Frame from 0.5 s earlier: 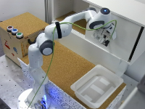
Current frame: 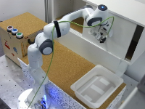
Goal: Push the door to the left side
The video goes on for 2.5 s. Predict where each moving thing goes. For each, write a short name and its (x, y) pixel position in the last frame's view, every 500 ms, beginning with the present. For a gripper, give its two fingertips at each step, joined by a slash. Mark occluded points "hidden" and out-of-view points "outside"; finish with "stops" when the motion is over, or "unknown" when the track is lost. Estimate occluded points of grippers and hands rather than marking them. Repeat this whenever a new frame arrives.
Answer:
white sliding cabinet door: (107, 30) (104, 28) (100, 27) (97, 25) (94, 24) (92, 23)
gripper: (103, 35)/(101, 33) (100, 33)/(98, 32) (96, 31)/(94, 30) (93, 29)/(91, 28) (91, 28)/(89, 27) (85, 25)/(83, 24)

